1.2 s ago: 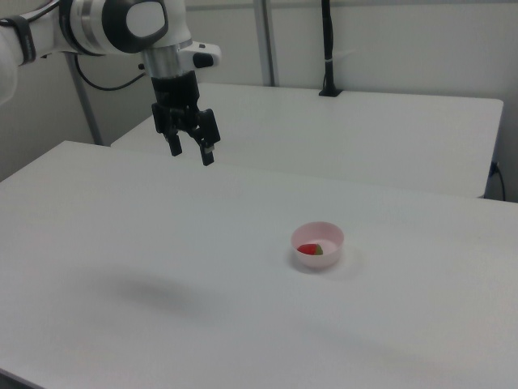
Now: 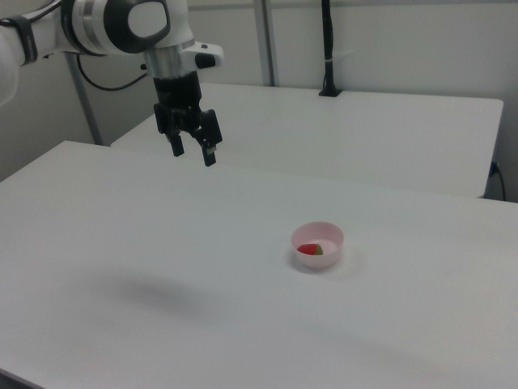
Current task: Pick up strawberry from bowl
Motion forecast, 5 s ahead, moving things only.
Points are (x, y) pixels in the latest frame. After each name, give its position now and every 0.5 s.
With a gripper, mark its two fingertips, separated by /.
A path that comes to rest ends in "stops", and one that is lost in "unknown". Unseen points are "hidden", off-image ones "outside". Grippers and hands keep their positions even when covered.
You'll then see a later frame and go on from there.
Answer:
gripper: (211, 164)/(182, 156) (211, 164)/(182, 156) (212, 166)/(183, 158) (246, 178)/(215, 169) (293, 197)/(264, 185) (312, 218)/(289, 203) (324, 239)/(302, 224) (325, 250)/(307, 237) (323, 254)/(305, 241) (319, 254)/(305, 244) (318, 249)/(308, 242)

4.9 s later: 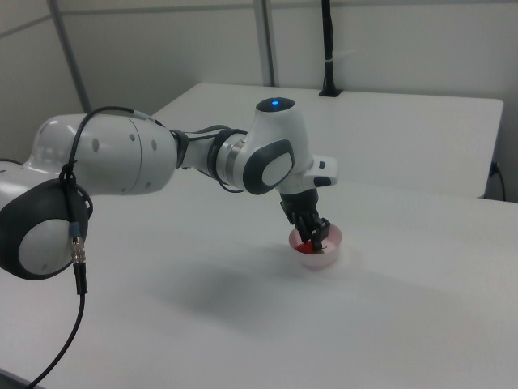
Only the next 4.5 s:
red strawberry: (308, 249) (308, 249) (308, 249) (308, 250) (307, 250) (306, 244) (318, 252) (352, 284) (367, 298) (368, 299)
gripper: (318, 249)/(308, 242) (318, 251)/(306, 240) (318, 254)/(308, 235) (314, 260)/(310, 239) (314, 261)/(312, 247) (312, 256)/(309, 244) (330, 248)/(319, 238) (377, 291)/(359, 283) (395, 299)/(361, 286) (336, 219)/(299, 208)

